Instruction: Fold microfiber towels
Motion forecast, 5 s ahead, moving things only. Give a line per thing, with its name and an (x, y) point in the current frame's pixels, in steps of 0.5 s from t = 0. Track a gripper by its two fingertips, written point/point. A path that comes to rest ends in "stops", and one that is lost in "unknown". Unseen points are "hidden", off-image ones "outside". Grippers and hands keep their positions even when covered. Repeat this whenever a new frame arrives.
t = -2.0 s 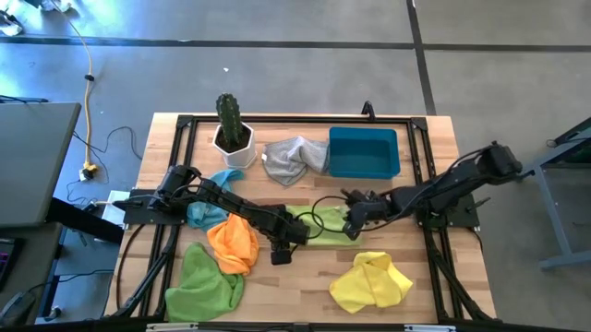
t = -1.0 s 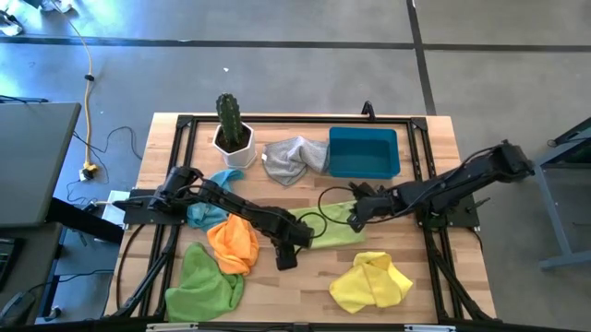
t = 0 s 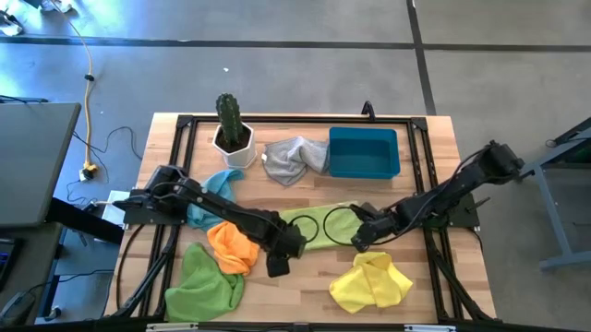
robot's left gripper: (278, 246)/(279, 254) (274, 255)/(275, 262) (269, 251)/(269, 258) (255, 253)/(256, 261) (247, 254)/(248, 262) (238, 243)/(238, 251) (236, 239)/(236, 247) (236, 239)/(236, 247) (235, 245)/(235, 253) (231, 249)/(231, 258) (225, 250)/(224, 259)
robot's right gripper: (357, 236)/(361, 233) (356, 212)/(360, 207) (331, 219)/(333, 213) (337, 233)/(339, 225) (352, 228)/(354, 221) (359, 221)/(362, 214) (375, 207)/(379, 200) (315, 233)/(316, 225) (311, 249)/(311, 239) (300, 262)/(300, 251) (303, 259)/(304, 248)

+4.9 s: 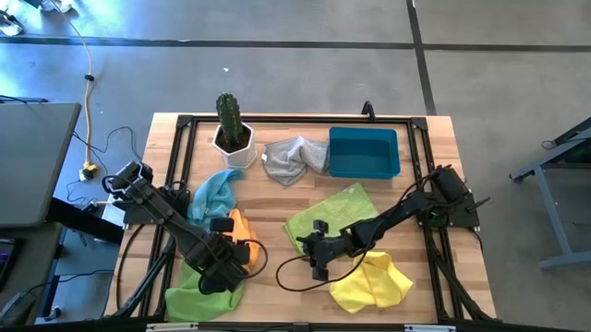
light green towel: (332, 219) (332, 219) (332, 219) (332, 219) (336, 215) (342, 211) (349, 206) (359, 203) (363, 201) stops
robot's left gripper: (225, 250)/(224, 259) (225, 250)/(224, 259) (227, 248)/(226, 257) (227, 247)/(227, 256) (228, 247)/(227, 256) (231, 244)/(231, 253) (233, 242)/(233, 250) (234, 239)/(235, 248) (236, 239)/(237, 248) stops
robot's right gripper: (302, 260)/(303, 249) (305, 259)/(305, 248) (305, 259)/(305, 249) (305, 255)/(305, 254) (317, 238)/(317, 238) (339, 218)/(339, 218) (360, 202)/(360, 202) (372, 196)/(372, 196) (379, 194)/(379, 194) (345, 205)/(345, 205) (384, 191)/(384, 191)

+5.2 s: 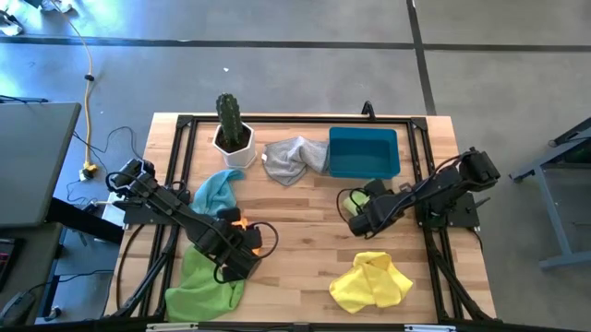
light green towel: (367, 200) (368, 200) (369, 201) (354, 207) (340, 215) (341, 217) (341, 217) (340, 216) (339, 216) (340, 209) (347, 182)
robot's left gripper: (240, 240)/(241, 249) (240, 241)/(241, 249) (243, 242)/(244, 250) (244, 242)/(245, 251) (245, 243)/(245, 251) (245, 243)/(245, 251) (248, 243)/(249, 251) (255, 246)/(256, 254) (255, 246)/(257, 254) (256, 247)/(258, 255) (259, 242)/(261, 250)
robot's right gripper: (386, 195)/(386, 195) (390, 202)/(397, 199) (370, 214)/(378, 211) (341, 227)/(347, 223) (330, 233)/(334, 227) (347, 242)/(346, 234) (353, 240)/(351, 232) (351, 235)/(351, 232) (349, 234)/(349, 234) (347, 213)/(347, 213) (353, 179)/(353, 179)

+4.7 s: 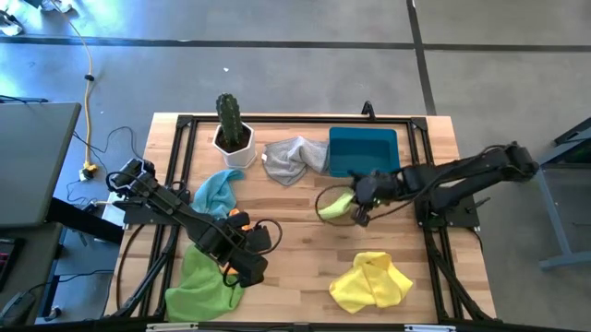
light green towel: (341, 205) (351, 166) (362, 128) (361, 117) (357, 129) (356, 137) (356, 147) (356, 154) stops
robot's left gripper: (256, 247)/(258, 255) (262, 233)/(263, 241) (268, 198)/(269, 206) (269, 184)/(271, 191) (270, 183)/(271, 190) (270, 186)/(271, 194) (271, 193)/(272, 201) (271, 194)/(272, 202) (271, 194)/(273, 202) (279, 207)/(280, 215) (291, 228)/(292, 236)
robot's right gripper: (351, 200)/(351, 200) (357, 164)/(357, 164) (372, 122)/(372, 122) (375, 107)/(375, 107) (367, 137)/(367, 137) (365, 148)/(365, 148) (359, 165)/(359, 165) (355, 167)/(360, 163) (365, 187)/(370, 182) (379, 228)/(382, 222) (378, 261)/(378, 253)

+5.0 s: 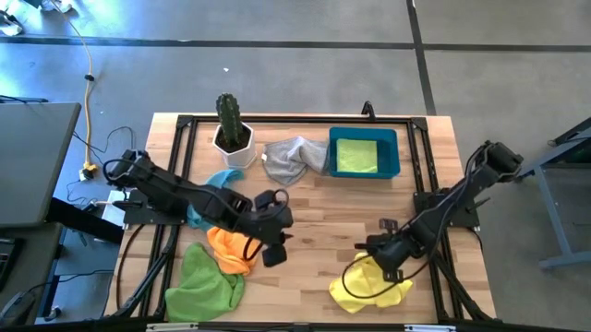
yellow towel: (370, 283) (370, 283) (370, 283) (359, 269) (348, 255) (326, 237) (320, 232) (319, 229) (318, 227) (321, 227) (326, 221)
robot's left gripper: (291, 228)/(292, 236) (289, 234)/(291, 242) (290, 233)/(292, 241) (293, 226)/(295, 235) (301, 217)/(303, 225) (309, 207)/(312, 214) (314, 196)/(318, 203) (312, 195)/(315, 202) (313, 201)/(313, 202) (321, 203)/(321, 203) (325, 194)/(325, 194)
robot's right gripper: (378, 261)/(378, 253) (377, 256)/(376, 248) (376, 254)/(375, 247) (372, 247)/(372, 247) (338, 224)/(338, 224) (319, 205)/(319, 205) (316, 200)/(316, 200) (318, 196)/(318, 196) (318, 200)/(318, 199) (330, 209)/(333, 200) (342, 208)/(346, 202)

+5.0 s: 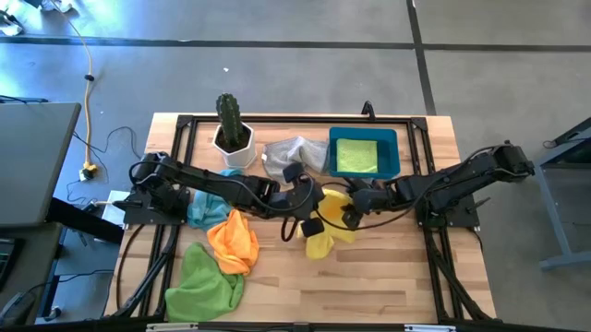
yellow towel: (326, 221) (331, 212) (333, 211) (331, 212) (327, 213) (323, 214) stops
robot's left gripper: (325, 194)/(325, 194) (315, 186)/(315, 186) (312, 181)/(312, 181) (311, 177)/(311, 177) (312, 180)/(312, 180) (313, 186)/(313, 186) (313, 190)/(313, 190) (311, 200)/(311, 200) (311, 201)/(311, 201) (310, 200)/(310, 200) (306, 198)/(306, 198)
robot's right gripper: (342, 208)/(346, 202) (349, 210)/(354, 205) (356, 214)/(361, 209) (362, 217)/(368, 213) (352, 205)/(360, 198) (344, 202)/(351, 193) (340, 205)/(344, 195) (341, 205)/(344, 194) (335, 200)/(337, 189) (335, 204)/(337, 195) (336, 201)/(336, 200)

